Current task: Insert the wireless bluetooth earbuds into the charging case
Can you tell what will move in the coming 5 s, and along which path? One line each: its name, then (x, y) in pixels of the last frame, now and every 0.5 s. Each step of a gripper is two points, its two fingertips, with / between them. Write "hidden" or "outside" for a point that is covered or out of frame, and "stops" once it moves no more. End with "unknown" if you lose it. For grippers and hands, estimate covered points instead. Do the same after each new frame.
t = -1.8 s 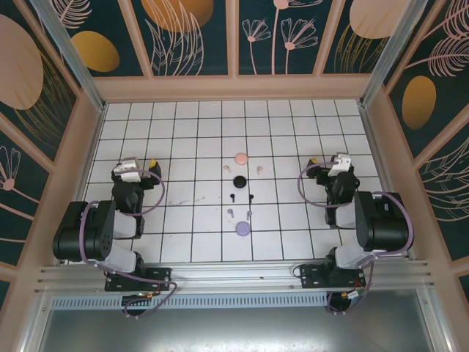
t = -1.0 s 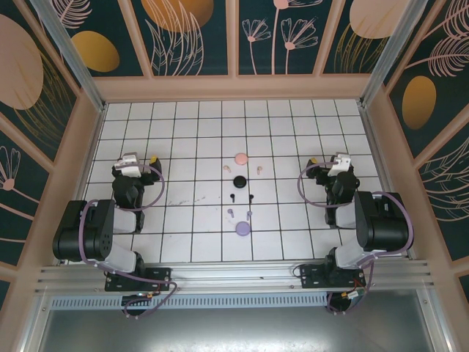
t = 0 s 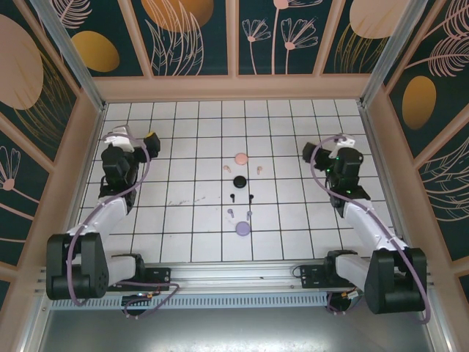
purple charging case: (243, 229) (243, 229) (243, 229) (243, 229) (243, 229) (243, 229) hidden (233, 169) (231, 168) stops
robot's left gripper: (126, 138)/(151, 133) (140, 150)/(157, 139) (160, 163)/(174, 152) (163, 172)/(177, 160) (163, 175)/(178, 163) (164, 177)/(178, 164) (168, 173)/(180, 161) (186, 179)/(197, 172) (209, 181)/(218, 180) (219, 173)/(227, 172) (223, 170)/(229, 170)
robot's right gripper: (310, 144)/(334, 150) (255, 188)/(276, 191) (238, 216)/(261, 218) (234, 222)/(254, 224) (234, 225)/(252, 226) (238, 225)/(251, 226) (230, 218)/(242, 219) (238, 165)/(247, 171) (229, 160)/(237, 169) (227, 159)/(234, 167) (225, 160)/(232, 168)

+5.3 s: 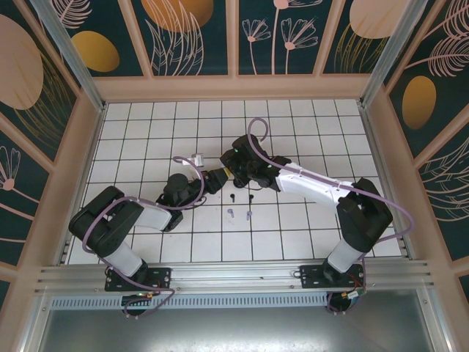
purple charging case: (229, 166) (229, 166) (229, 166) (229, 165) (235, 164) (241, 170) (243, 174) stops
robot's left gripper: (224, 169)/(229, 169) (226, 169)/(228, 169) (226, 168)/(229, 168) (228, 167)/(230, 167) (230, 167)/(231, 168) (239, 176)/(241, 177) (242, 177)/(243, 178) stops
robot's right gripper: (225, 160)/(232, 168) (225, 159)/(232, 168) (226, 158)/(233, 167) (223, 153)/(235, 169) (254, 146)/(269, 158) (250, 173)/(263, 169) (246, 175)/(258, 171) (257, 174)/(267, 172) (257, 177)/(264, 174) (253, 177)/(259, 175) (250, 174)/(256, 173)

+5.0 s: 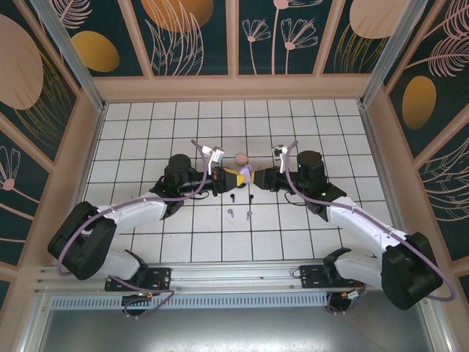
purple charging case: (245, 175) (245, 175) (247, 170) (251, 163) (255, 156) (252, 160) (248, 162) (248, 161) (241, 158) (226, 150) (209, 144)
robot's left gripper: (243, 176)/(244, 177) (243, 176)/(244, 177) (243, 176)/(244, 177) (237, 161)/(246, 170) (237, 151)/(246, 163) (243, 158)/(249, 168) (245, 159)/(249, 167) (245, 162)/(248, 168) (245, 164)/(247, 167) (230, 157)/(233, 160) (207, 150)/(210, 153)
robot's right gripper: (250, 174)/(256, 173) (250, 174)/(253, 173) (251, 174)/(251, 174) (259, 161)/(259, 161) (263, 155)/(263, 155) (260, 158)/(260, 158) (253, 161)/(253, 161) (253, 160)/(253, 160) (253, 159)/(253, 159) (255, 156)/(266, 149) (247, 200)/(259, 197)

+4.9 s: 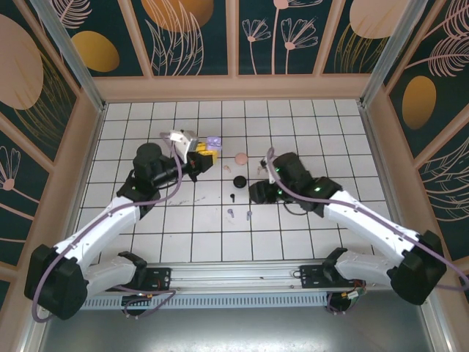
purple charging case: (213, 144) (191, 142) (180, 142) (174, 144) (174, 144) (182, 150) (199, 159) (209, 149) (217, 141) stops
robot's left gripper: (213, 148)/(216, 151) (191, 146)/(195, 149) (181, 145)/(185, 148) (178, 146)/(182, 148) (178, 146)/(182, 149) (184, 153)/(188, 155) (203, 165)/(206, 169) (211, 150)/(215, 154) (218, 142)/(222, 146) stops
robot's right gripper: (252, 191)/(263, 187) (237, 209)/(248, 207) (227, 209)/(237, 207) (226, 211)/(234, 209) (229, 210)/(232, 210) (228, 186)/(230, 186) (230, 145)/(233, 145) (224, 135)/(226, 133) (216, 134)/(219, 133) stops

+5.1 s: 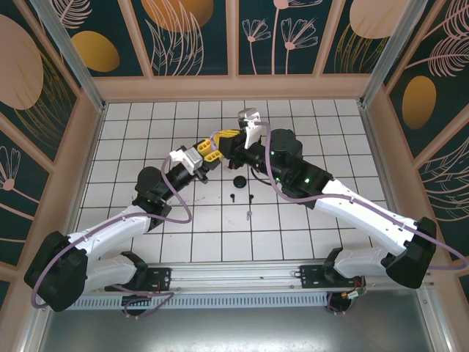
purple charging case: (217, 141) (217, 139) (214, 143) (211, 145) (207, 146) (204, 148) (203, 149) (203, 149) (203, 149) (205, 150) (207, 152)
purple earbud: hidden hidden (212, 143) (208, 145) (204, 146) (201, 148) (200, 149) (200, 149) (200, 149) (202, 150) (204, 152)
robot's left gripper: (219, 142)/(223, 147) (219, 142)/(223, 146) (215, 145)/(219, 150) (207, 147)/(211, 152) (205, 150)/(209, 154) (205, 150)/(209, 154) (204, 151)/(208, 155) (204, 151)/(208, 155) (204, 151)/(208, 155) (204, 152)/(208, 156) (209, 154)/(212, 159)
robot's right gripper: (218, 136)/(219, 135) (212, 142)/(217, 137) (240, 130)/(257, 126) (258, 190)/(273, 193) (253, 207)/(264, 210) (246, 209)/(257, 212) (246, 210)/(254, 212) (247, 211)/(254, 212) (249, 211)/(253, 212) (244, 193)/(248, 194) (240, 147)/(244, 148)

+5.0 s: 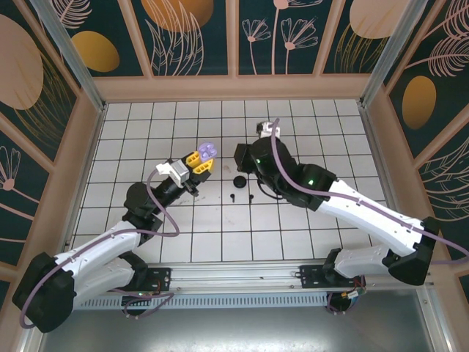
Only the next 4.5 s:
purple charging case: (207, 152) (211, 152) (213, 150) (213, 150) (213, 150) (214, 150) (215, 150) (217, 151) (221, 155) (224, 156)
purple earbud: (204, 152) (208, 151) (210, 150) (210, 150) (210, 150) (211, 150) (212, 150) (214, 151) (218, 154) hidden
robot's left gripper: (208, 154)/(212, 159) (214, 154)/(218, 158) (215, 152)/(218, 157) (215, 152)/(218, 157) (215, 152)/(219, 157) (215, 152)/(219, 156) (216, 152)/(219, 156) (218, 154)/(221, 159) (221, 157)/(224, 161) (224, 157)/(226, 161)
robot's right gripper: (240, 148)/(244, 148) (228, 129)/(233, 129) (219, 134)/(223, 133) (218, 137)/(222, 137) (218, 140)/(221, 139) (216, 143)/(220, 142) (211, 143)/(231, 140) (232, 114)/(239, 115) (217, 134)/(218, 134) (239, 153)/(241, 153)

